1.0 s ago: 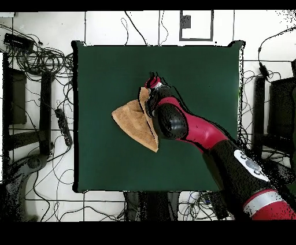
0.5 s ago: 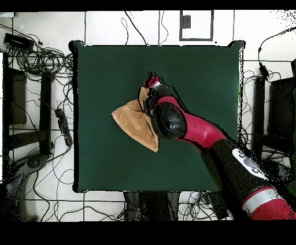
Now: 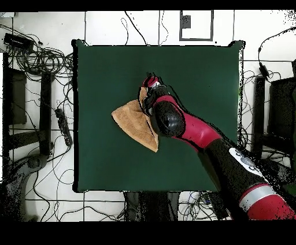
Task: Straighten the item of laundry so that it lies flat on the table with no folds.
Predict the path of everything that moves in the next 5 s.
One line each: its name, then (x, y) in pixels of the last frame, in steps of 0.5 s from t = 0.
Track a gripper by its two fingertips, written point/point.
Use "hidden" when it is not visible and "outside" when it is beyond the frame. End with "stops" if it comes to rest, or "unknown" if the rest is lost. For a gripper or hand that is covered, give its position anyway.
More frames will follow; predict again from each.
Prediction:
gripper: (152, 74)/(157, 80) (151, 77)/(155, 84) (149, 79)/(154, 86) (147, 82)/(151, 89) (151, 84)/(154, 92) (163, 84)/(167, 92) (180, 89)/(180, 89) (188, 88)/(188, 88) (190, 85)/(190, 87) (192, 82)/(194, 91) (180, 80)/(182, 89)

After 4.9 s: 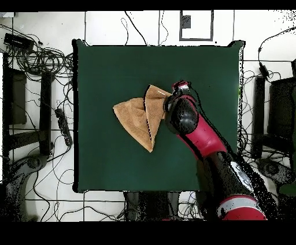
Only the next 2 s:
gripper: (186, 81)/(188, 90) (177, 79)/(180, 88) (184, 80)/(186, 89) (183, 81)/(186, 90) (186, 79)/(188, 88)

